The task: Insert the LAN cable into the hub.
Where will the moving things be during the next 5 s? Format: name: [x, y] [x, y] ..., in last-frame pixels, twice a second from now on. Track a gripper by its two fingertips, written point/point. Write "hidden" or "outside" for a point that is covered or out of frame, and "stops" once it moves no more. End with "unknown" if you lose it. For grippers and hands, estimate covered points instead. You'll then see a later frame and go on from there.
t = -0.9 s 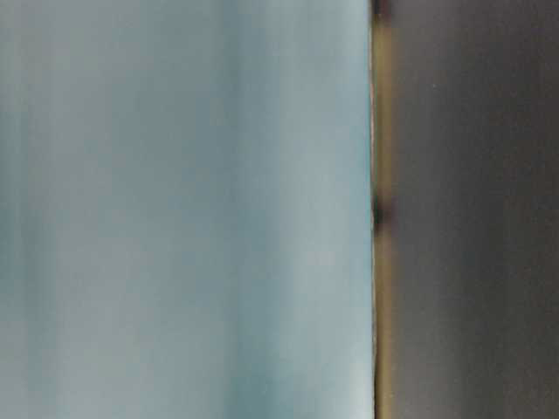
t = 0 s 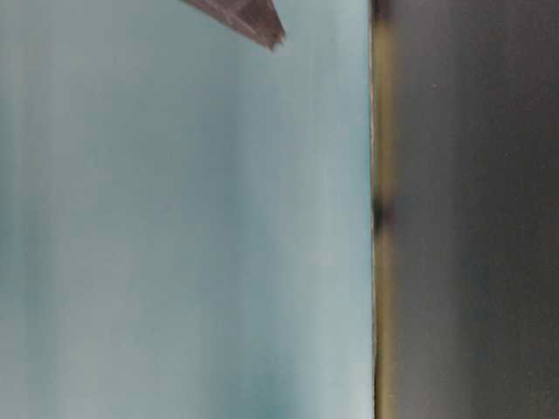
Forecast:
grey Anker hub: hidden hidden hidden hidden hidden hidden [460, 362] [463, 365] [466, 368] [455, 354] [445, 340]
right gripper: [284, 38]/[273, 49] [341, 39]/[321, 60] [377, 40]/[353, 66] [380, 40]/[358, 64] [379, 41]/[357, 65] [446, 82]/[414, 98] [528, 130]/[483, 137] [557, 147]/[528, 151] [557, 145]/[557, 151] [537, 166]/[529, 168] [517, 185]/[503, 185]
left gripper: outside outside outside [557, 410]/[557, 391] [557, 402]/[557, 385] [525, 402]/[513, 390] [485, 406]/[459, 397] [472, 409]/[441, 402] [475, 412]/[445, 405] [465, 395]/[434, 387] [455, 378]/[423, 369]

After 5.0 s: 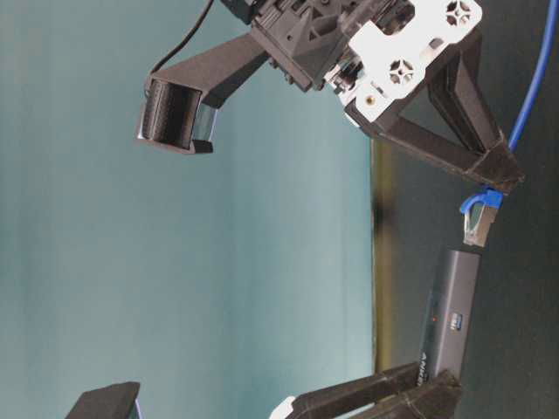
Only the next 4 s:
blue LAN cable: [515, 135] [518, 147] [521, 159] [522, 162] [522, 151] [522, 141] [521, 140] [519, 140] [524, 144]
grey Anker hub: [445, 340] [452, 336] [460, 332] [464, 330] [462, 329] [460, 329] [459, 330] [464, 330] [450, 319]
right gripper: [517, 185]/[502, 185] [523, 185]/[509, 185] [529, 185]/[515, 186] [532, 184]/[518, 185] [530, 182]/[516, 183] [528, 180]/[513, 181] [523, 185]/[509, 184] [520, 193]/[505, 192] [521, 195]/[507, 194]
left gripper: [455, 378]/[423, 369] [463, 372]/[430, 362] [470, 366]/[437, 356] [474, 362]/[440, 350] [472, 360]/[439, 347] [470, 358]/[438, 343] [470, 360]/[439, 343] [474, 360]/[443, 343] [463, 334]/[433, 321]

